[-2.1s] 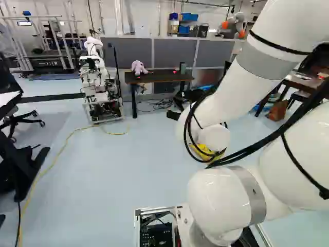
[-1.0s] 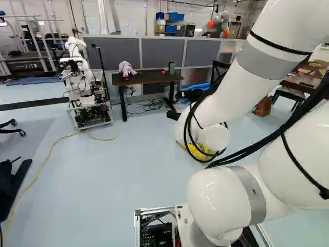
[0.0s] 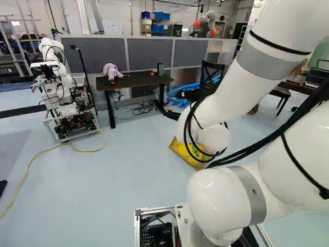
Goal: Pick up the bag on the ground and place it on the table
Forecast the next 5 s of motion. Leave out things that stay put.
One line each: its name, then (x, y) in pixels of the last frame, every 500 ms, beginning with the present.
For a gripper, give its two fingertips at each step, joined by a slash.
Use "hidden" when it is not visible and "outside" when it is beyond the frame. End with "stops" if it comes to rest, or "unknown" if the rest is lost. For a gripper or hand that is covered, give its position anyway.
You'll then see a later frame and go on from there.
brown tote bag with lemon print: (191, 149) (191, 150) (186, 154) (178, 158) (172, 164) (171, 167) (170, 169) stops
robot's right gripper: (170, 111)/(192, 110) (170, 111)/(192, 110) (170, 111)/(192, 110) (170, 111)/(192, 110) (170, 111)/(192, 110) (170, 111)/(192, 110) (171, 109)/(192, 109) (170, 111)/(191, 111) (168, 117)/(187, 116) (166, 125)/(184, 123) (165, 132)/(182, 129)

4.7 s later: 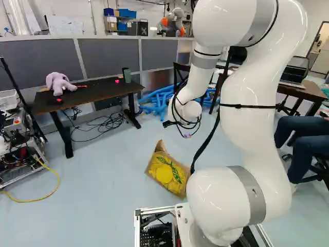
robot's right gripper: (166, 127)/(183, 125) (165, 135)/(182, 131) (166, 142)/(180, 134) (166, 147)/(179, 137) (167, 152)/(180, 142) (168, 154)/(180, 144) (169, 154)/(180, 145) (169, 157)/(180, 148) (168, 160)/(179, 151) (168, 162)/(178, 154) (167, 165)/(178, 156)

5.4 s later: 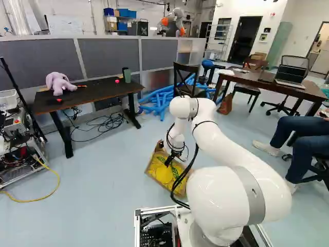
robot's right gripper: (167, 167)/(177, 158) (170, 166)/(175, 162) (172, 163)/(172, 163) (170, 164)/(170, 163) (168, 164)/(168, 164) (166, 164)/(167, 164) (167, 167)/(167, 166) (168, 169)/(168, 169) (169, 169)/(170, 168) (172, 166)/(173, 166) (176, 162)/(176, 162)

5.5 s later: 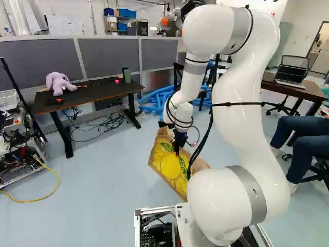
brown tote bag with lemon print: (178, 165) (177, 160) (176, 156) (176, 151) (175, 149) (176, 147) (177, 142) (179, 136) (187, 127) (189, 121) (191, 117)
robot's right gripper: (176, 156)/(177, 156) (175, 151)/(176, 151) (174, 147)/(174, 146) (172, 141)/(172, 141) (170, 139)/(171, 139) (171, 136)/(172, 136) (172, 131)/(173, 131) (175, 124)/(175, 124) (181, 117)/(182, 116) (183, 111)/(184, 111) (184, 106)/(184, 106)

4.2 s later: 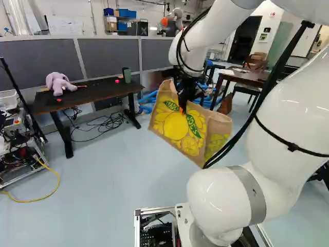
brown tote bag with lemon print: (188, 124) (190, 119) (191, 116) (193, 111) (192, 103) (192, 98) stops
robot's right gripper: (182, 114)/(183, 114) (184, 109)/(184, 109) (184, 105)/(184, 104) (183, 99)/(184, 99) (182, 92)/(183, 92) (181, 87)/(182, 87) stops

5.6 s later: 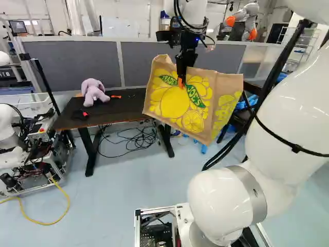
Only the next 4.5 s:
brown tote bag with lemon print: (192, 98) (192, 98) (192, 98) (192, 98) (192, 99) (192, 99) (190, 99) (188, 101) (185, 104) (182, 109)
robot's right gripper: (181, 87)/(182, 87) (181, 87)/(182, 87) (181, 87)/(182, 87) (181, 87)/(182, 87) (181, 87)/(182, 87) (181, 87)/(182, 87) (181, 88)/(181, 88) (179, 92)/(179, 92) (176, 96)/(176, 96) (176, 102)/(176, 102)

